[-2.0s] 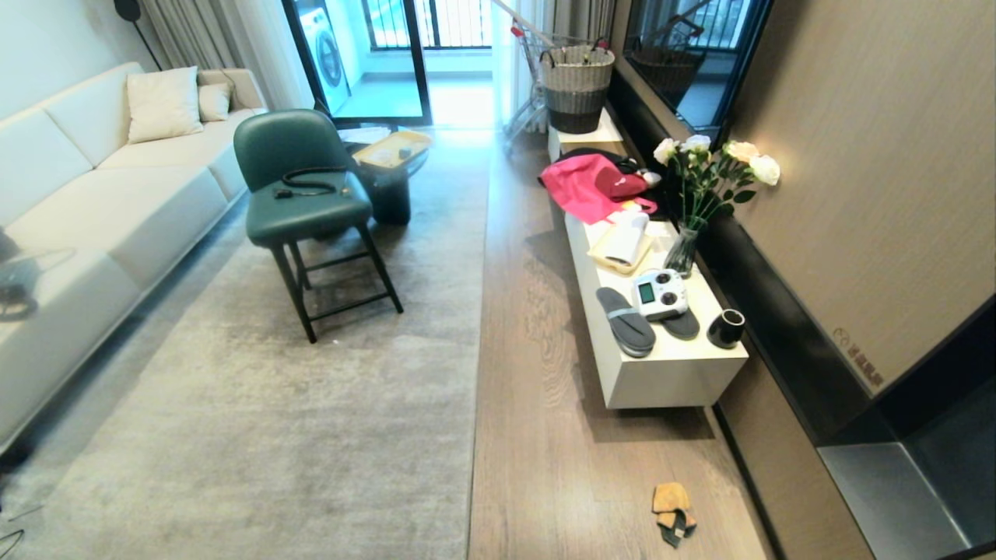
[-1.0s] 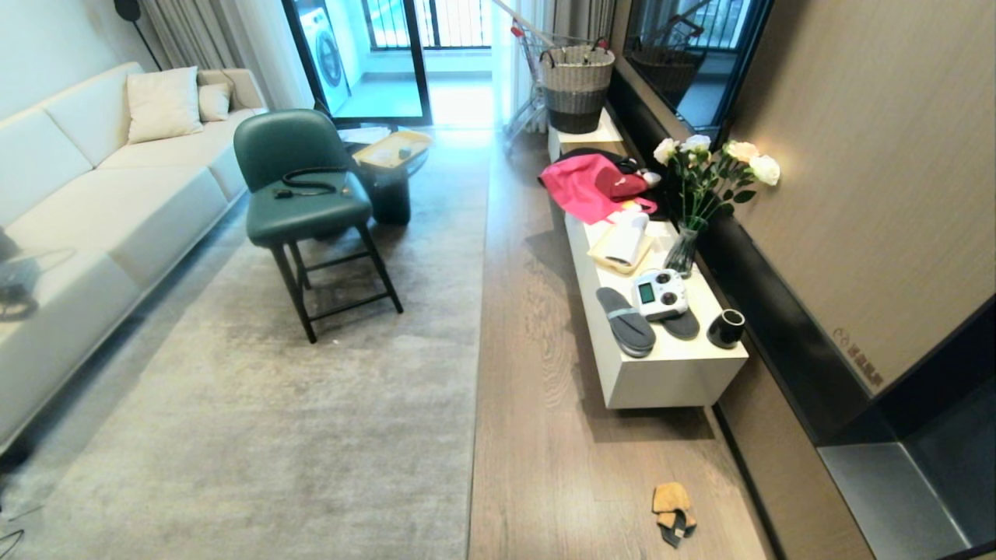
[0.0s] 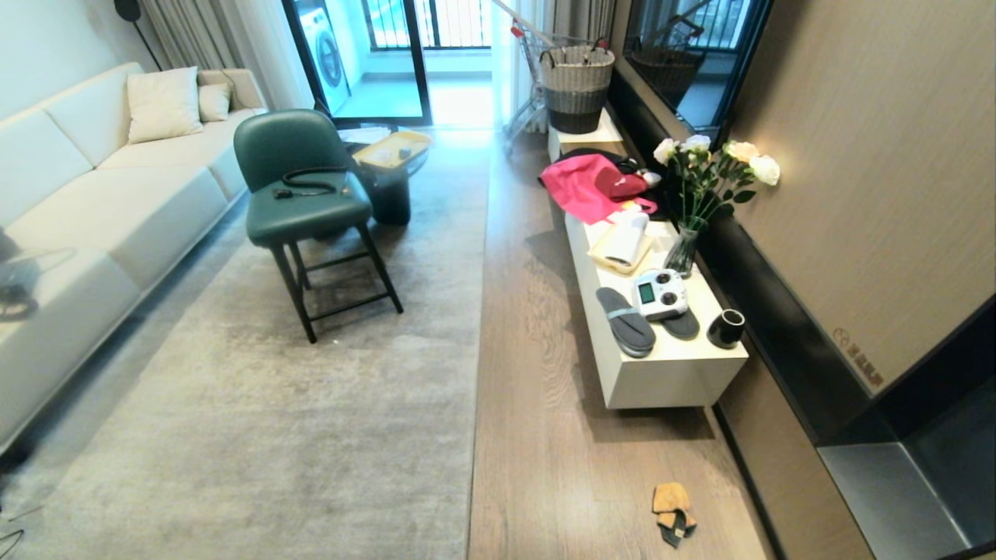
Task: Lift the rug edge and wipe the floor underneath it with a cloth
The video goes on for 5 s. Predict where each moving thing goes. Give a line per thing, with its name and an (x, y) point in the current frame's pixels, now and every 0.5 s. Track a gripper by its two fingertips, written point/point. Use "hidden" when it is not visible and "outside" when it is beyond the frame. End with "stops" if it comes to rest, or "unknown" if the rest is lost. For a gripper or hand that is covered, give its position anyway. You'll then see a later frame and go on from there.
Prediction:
orange and gray cloth: (674, 512) (674, 512) (674, 512) (674, 512) (674, 512) (675, 511) (677, 509) (681, 504) (687, 498) (693, 491) (702, 481)

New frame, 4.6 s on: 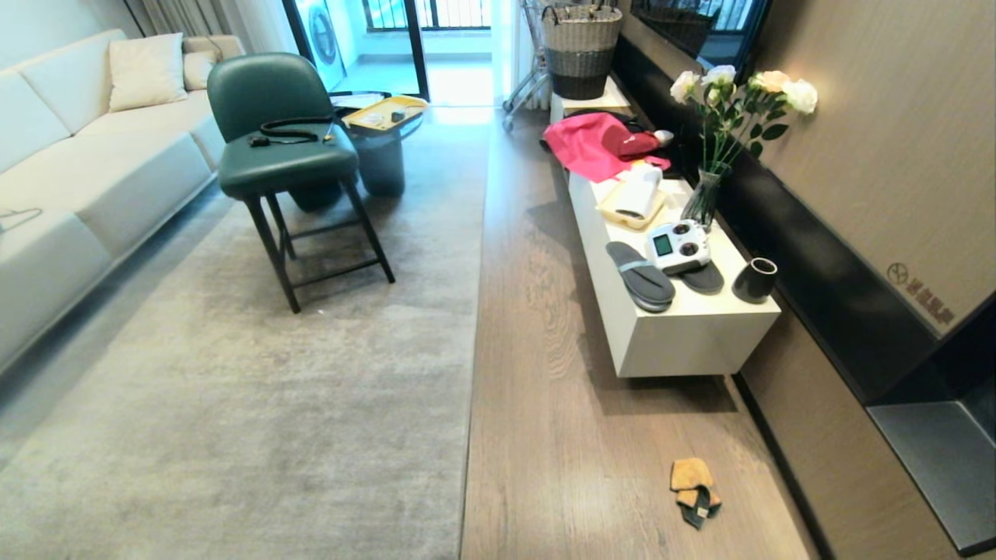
orange and gray cloth: (694, 490) (704, 479) (714, 469) (719, 464) (721, 462) (722, 461) (722, 460) (722, 460) (722, 460) (725, 440) (729, 418)

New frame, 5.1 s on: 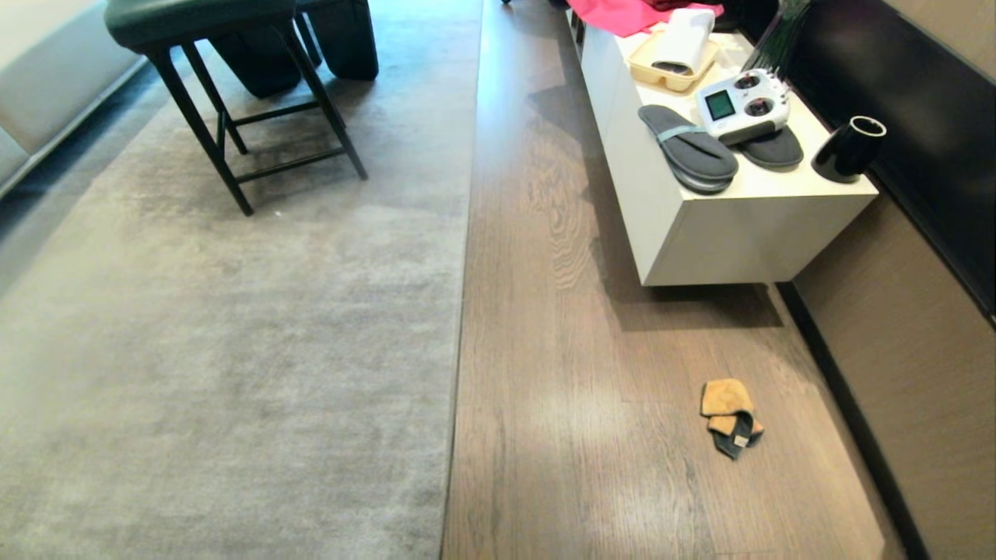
orange and gray cloth: (730, 415) (738, 394) (747, 373) (760, 352) (775, 333) (795, 313) (818, 294) (851, 274) (885, 256) (907, 247) (907, 247)

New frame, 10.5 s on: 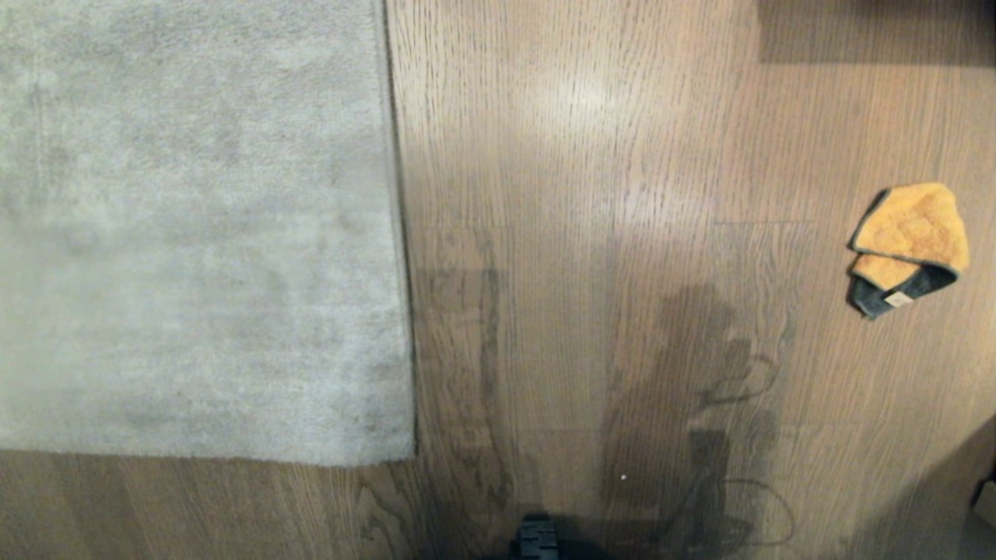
robot's right gripper: outside outside (971, 470)/(974, 470) (909, 350)/(934, 349) (923, 302)/(994, 305) (928, 293)/outside (910, 268)/(994, 276) (903, 269)/(985, 276) (895, 273)/(975, 281) (915, 276)/(950, 280) (936, 271)/(943, 271)

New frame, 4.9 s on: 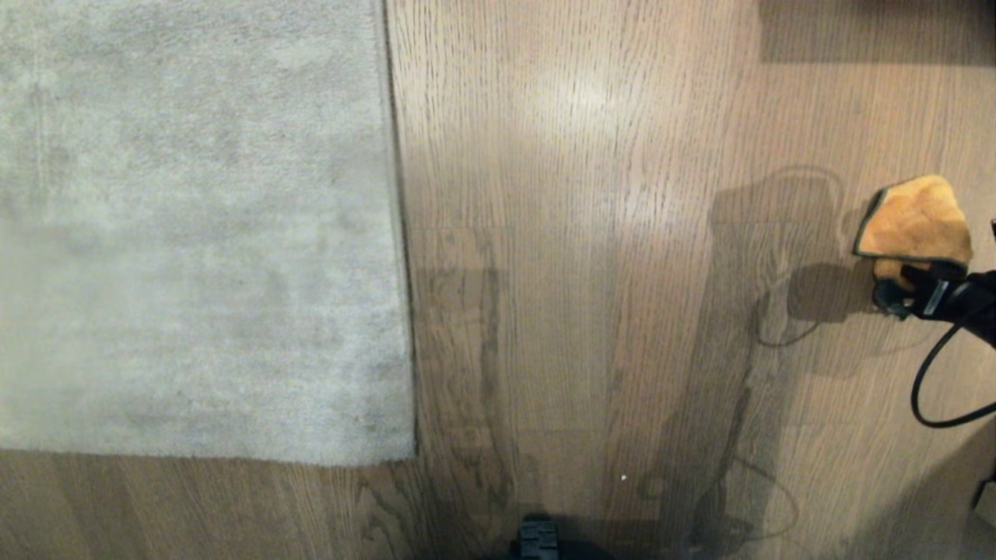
orange and gray cloth: (914, 241) (924, 225) (914, 233) (911, 249) (909, 264) (906, 278) (904, 292) (911, 301) (924, 317) (933, 365) (942, 418)
robot's right gripper: (933, 274)/(940, 274) (948, 259)/(955, 260) (937, 271)/(944, 271) (931, 286)/(938, 286) (911, 298)/(918, 298) (907, 327)/(914, 326) (919, 330)/(926, 330) (926, 338)/(933, 337) (944, 352)/(952, 351) (942, 395)/(949, 392) (984, 463)/(994, 459)

